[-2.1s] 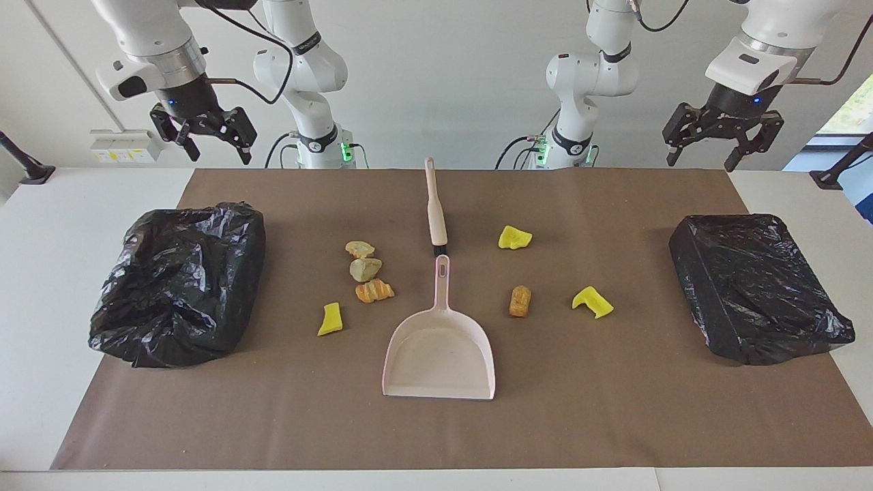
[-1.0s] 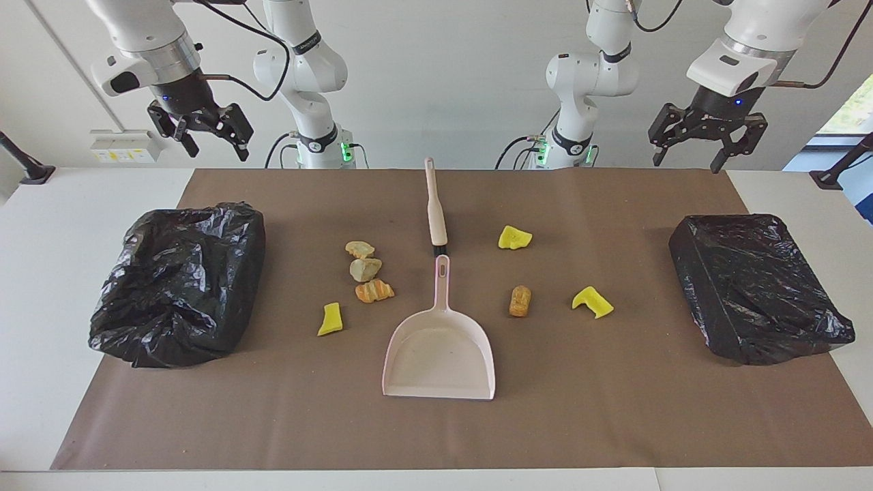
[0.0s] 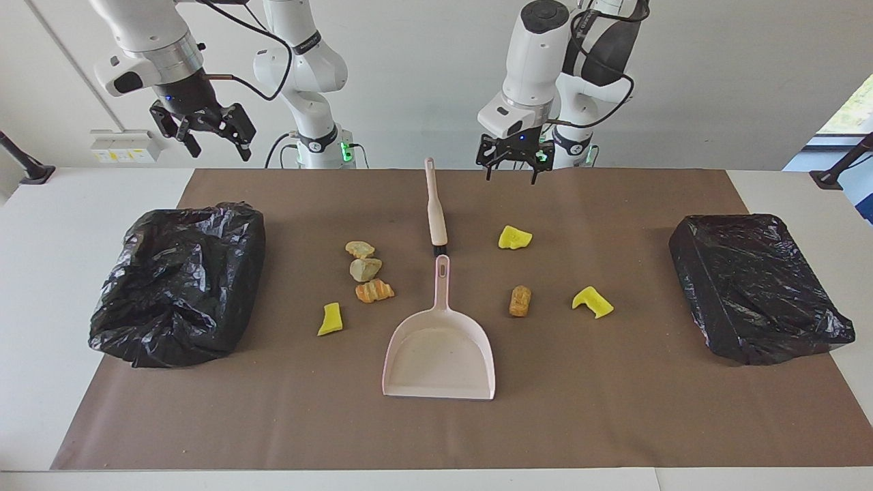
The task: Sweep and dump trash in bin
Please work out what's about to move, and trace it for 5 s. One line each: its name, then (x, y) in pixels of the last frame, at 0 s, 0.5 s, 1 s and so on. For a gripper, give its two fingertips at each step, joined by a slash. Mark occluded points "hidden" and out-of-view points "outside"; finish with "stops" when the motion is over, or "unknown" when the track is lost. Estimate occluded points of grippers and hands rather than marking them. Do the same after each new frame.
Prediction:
beige hand brush: (435, 210) (435, 210) (435, 210) (435, 210) (436, 210) (451, 210) (502, 234) (579, 264) (626, 275) (618, 275) (613, 280)
robot's left gripper: (490, 179)/(530, 182) (442, 185)/(477, 187) (418, 186)/(451, 188) (419, 186)/(447, 186) (428, 191)/(436, 190) (441, 188)/(450, 187) (491, 207)/(500, 206) (569, 236)/(579, 235) (616, 244)/(626, 244) (607, 244)/(616, 244) (602, 250)/(612, 249)
robot's right gripper: (199, 155)/(246, 158) (199, 155)/(246, 158) (199, 155)/(246, 158) (199, 155)/(246, 158) (199, 155)/(246, 158) (199, 155)/(246, 158) (199, 155)/(245, 158) (221, 167)/(268, 169) (318, 235)/(362, 237) (397, 286)/(437, 291) (422, 285)/(460, 287)

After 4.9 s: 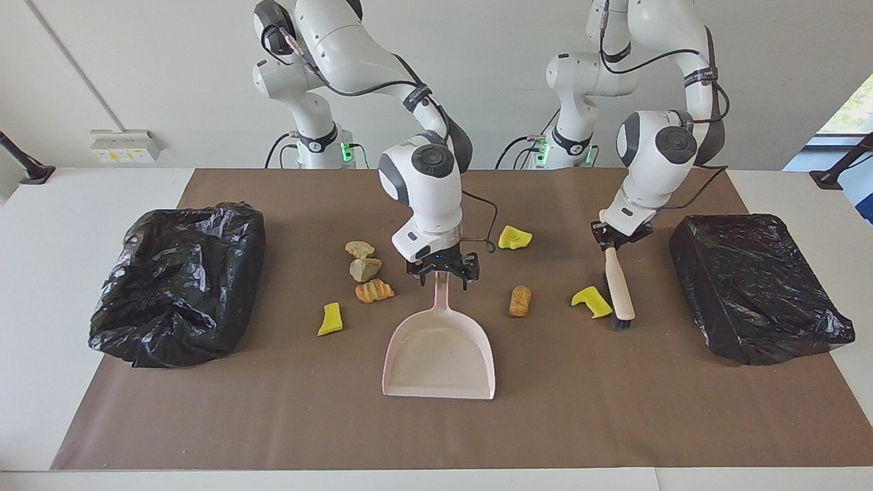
beige hand brush: (617, 278) (603, 287) (594, 290) (584, 291) (567, 287) (558, 284) (542, 279) (530, 275) (499, 265) (493, 254) (528, 233)
pink dustpan: (439, 346) (439, 346) (440, 347) (432, 305) (431, 261) (433, 251) (427, 265) (429, 270) (438, 273) stops
notched yellow sponge piece: (592, 301) (584, 305) (575, 307) (565, 308) (549, 306) (540, 303) (523, 300) (511, 296) (473, 286) (463, 285) (462, 283)
brown bread roll: (520, 301) (520, 301) (520, 301) (520, 301) (518, 301) (516, 301) (504, 303) (493, 299) (456, 292) (438, 290) (436, 287)
robot's left gripper: (604, 249)/(614, 248) (593, 256)/(602, 256) (579, 262)/(589, 261) (573, 261)/(583, 260) (556, 258)/(565, 258) (547, 256)/(557, 256) (534, 252)/(544, 252) (525, 249)/(534, 249) (496, 238)/(506, 239) (488, 227)/(497, 228) (520, 202)/(530, 202)
robot's right gripper: (425, 284)/(463, 288) (418, 287)/(456, 288) (430, 291)/(442, 291) (401, 259)/(414, 255) (377, 220)/(385, 211) (382, 235)/(385, 225) (374, 246)/(378, 236) (377, 253)/(381, 243) (387, 256)/(391, 246) stops

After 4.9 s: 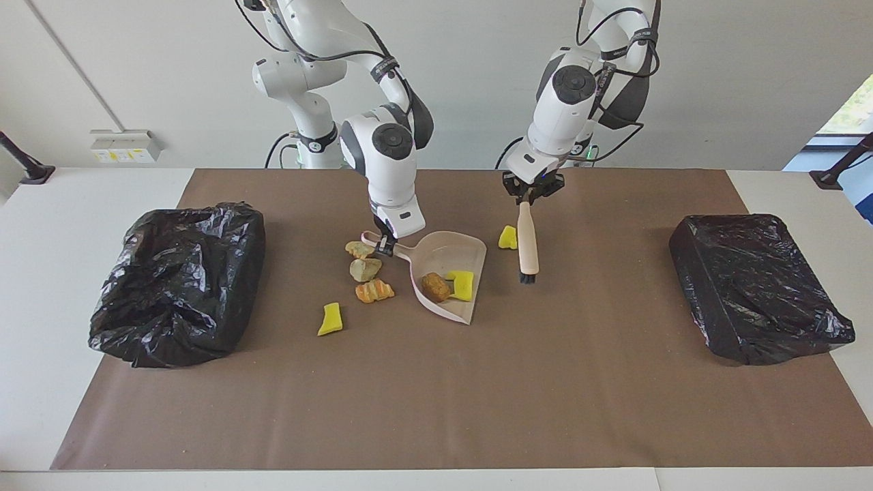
beige hand brush: (527, 235) (543, 221) (535, 210) (518, 229) (494, 239) (481, 236) (488, 225) (496, 221) (487, 202) (468, 183) (464, 181)
pink dustpan: (441, 271) (442, 265) (442, 265) (442, 265) (442, 265) (442, 265) (438, 267) (397, 278) (309, 283) (204, 268) (150, 256)
yellow sponge chunk: (514, 239) (514, 239) (514, 239) (504, 248) (478, 254) (463, 250) (457, 250) (420, 262) (341, 266) (244, 251) (196, 238)
notched yellow sponge piece: (461, 284) (465, 276) (465, 274) (465, 274) (463, 274) (457, 269) (453, 269) (410, 282) (322, 288) (219, 273) (183, 261)
brown bread roll: (435, 288) (441, 281) (441, 281) (441, 281) (441, 281) (440, 282) (436, 284) (389, 297) (295, 302) (189, 286) (159, 277)
robot's left gripper: (519, 204)/(528, 204) (527, 193)/(535, 191) (515, 192)/(522, 188) (496, 215)/(503, 211) (479, 222)/(487, 220) (467, 212)/(476, 212) (480, 197)/(489, 197) (488, 195)/(497, 195) (479, 180)/(488, 179) (452, 158)/(460, 157) (454, 163)/(462, 162)
robot's right gripper: (388, 256)/(392, 246) (391, 254)/(394, 244) (391, 254)/(393, 244) (391, 254)/(393, 244) (391, 255)/(393, 244) (391, 255)/(393, 244) (390, 255)/(393, 245) (341, 264)/(346, 253) (242, 263)/(251, 252) (131, 238)/(142, 227) (68, 222)/(79, 210)

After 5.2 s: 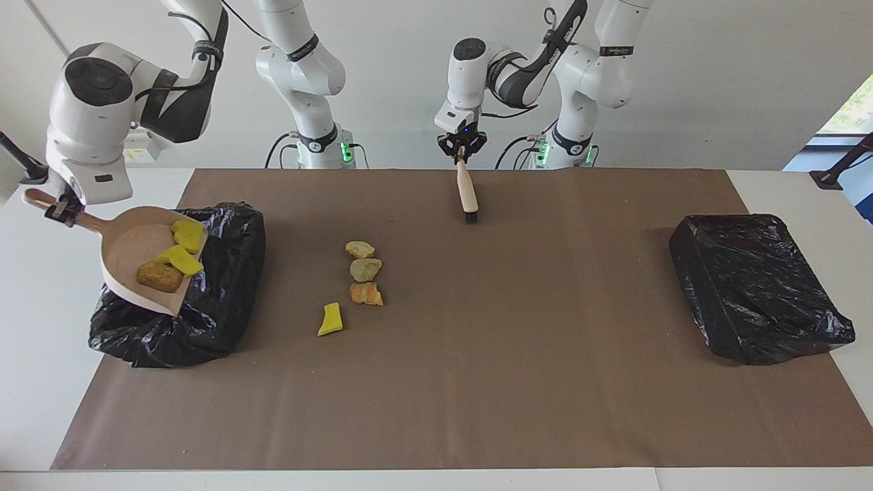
pink dustpan: (140, 254) (143, 256) (138, 230) (191, 222) (300, 263) (382, 306) (446, 329) (485, 333) (495, 332) stops
yellow sponge chunk: (188, 235) (210, 244) stops
notched yellow sponge piece: (180, 259) (211, 269) (207, 276) stops
brown bread roll: (160, 277) (206, 290) (203, 303) stops
robot's left gripper: (455, 163)/(463, 162) (458, 167)/(467, 167) (469, 181)/(500, 179) (530, 197)/(573, 200) (608, 172)/(660, 177) (656, 161)/(712, 166) (666, 159)/(722, 164) (684, 158)/(739, 161) (685, 151)/(740, 154) (680, 160)/(736, 163) (602, 221)/(653, 232)
robot's right gripper: (66, 223)/(75, 211) (74, 231)/(80, 218) (34, 187)/(44, 175) (102, 175)/(114, 166) (257, 205)/(271, 199) (362, 250)/(376, 248) (434, 267)/(447, 266) (475, 282)/(487, 282) (475, 276)/(504, 276) (460, 247)/(499, 247) (450, 188)/(486, 187)

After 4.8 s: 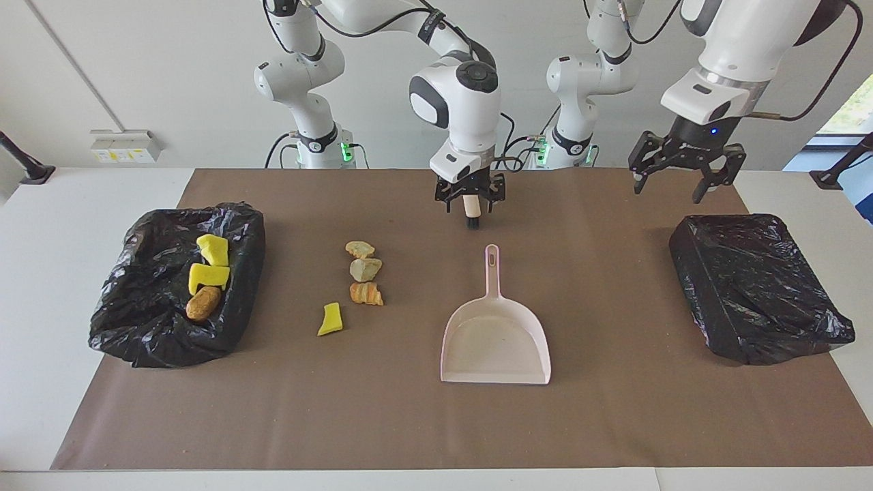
beige hand brush: (469, 185) (469, 185) (469, 185) (469, 185) (469, 185) (468, 185) (442, 187) (399, 190) (332, 205) (317, 250) (313, 298)
pink dustpan: (495, 333) (495, 333) (495, 333) (495, 333) (495, 333) (491, 336) (484, 330) (474, 319) (472, 304) (469, 285) (466, 266)
robot's left gripper: (640, 192)/(694, 200) (558, 247)/(603, 260) (496, 269)/(537, 279) (484, 279)/(520, 286) (482, 278)/(508, 283) (494, 282)/(507, 285) (497, 277)/(510, 281) (509, 276)/(518, 284) (515, 272)/(521, 281) (513, 247)/(518, 257) (509, 237)/(514, 246)
robot's right gripper: (450, 211)/(487, 211) (448, 168)/(481, 166) (450, 162)/(480, 159) (448, 151)/(478, 147) (454, 153)/(470, 151) (458, 153)/(466, 152) (448, 150)/(457, 149) (397, 144)/(406, 143) (320, 161)/(330, 160) (293, 212)/(304, 212) (297, 263)/(308, 262)

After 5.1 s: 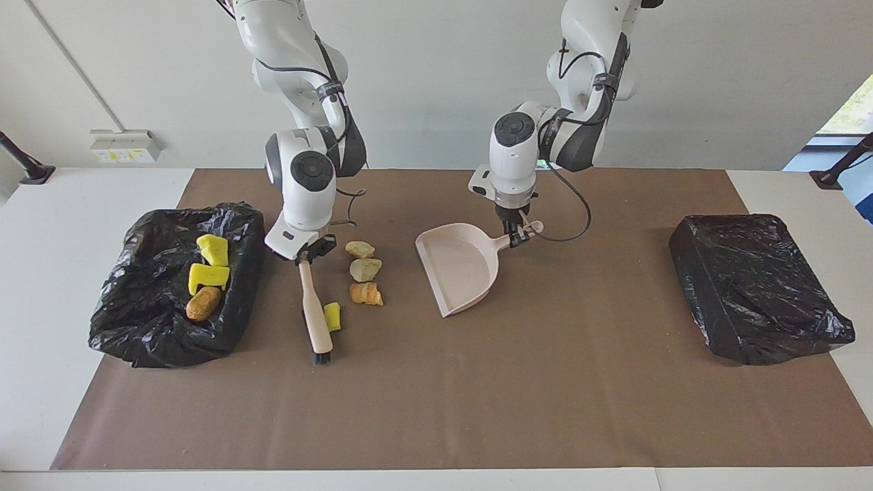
beige hand brush: (312, 307) (359, 280) (404, 261) (416, 253) (354, 236) (333, 223) (374, 217) (410, 214) (406, 215) (407, 231) (426, 236)
pink dustpan: (465, 263) (465, 263) (465, 263) (466, 262) (470, 260) (473, 250) (470, 241) stops
small yellow sponge wedge: (330, 319) (378, 290) (420, 277) (449, 276) (453, 271) (457, 261) (458, 252) stops
striped croissant: (366, 293) (398, 277) (426, 257) (449, 247) (455, 242) (459, 233) (457, 226) stops
bread chunk with orange crust: (366, 270) (386, 257) (402, 242) (402, 244) (404, 242) (404, 241) (413, 238) (430, 231) stops
pale bread piece: (360, 250) (360, 250) (357, 251) (357, 252) (357, 252) (357, 252) (397, 253) (435, 254) (434, 255) (435, 255) (443, 251)
robot's left gripper: (509, 237)/(514, 246) (509, 237)/(514, 246) (509, 237)/(514, 246) (510, 236)/(514, 246) (512, 235)/(516, 245) (521, 226)/(525, 235) (513, 213)/(518, 221) stops
robot's right gripper: (298, 263)/(308, 262) (343, 240)/(353, 237) (390, 222)/(400, 219) (406, 210)/(415, 207) (342, 192)/(352, 191) (327, 178)/(336, 178) (366, 177)/(375, 176) (416, 175)/(424, 173) (409, 172)/(418, 170) (382, 198)/(391, 195) (410, 198)/(419, 195)

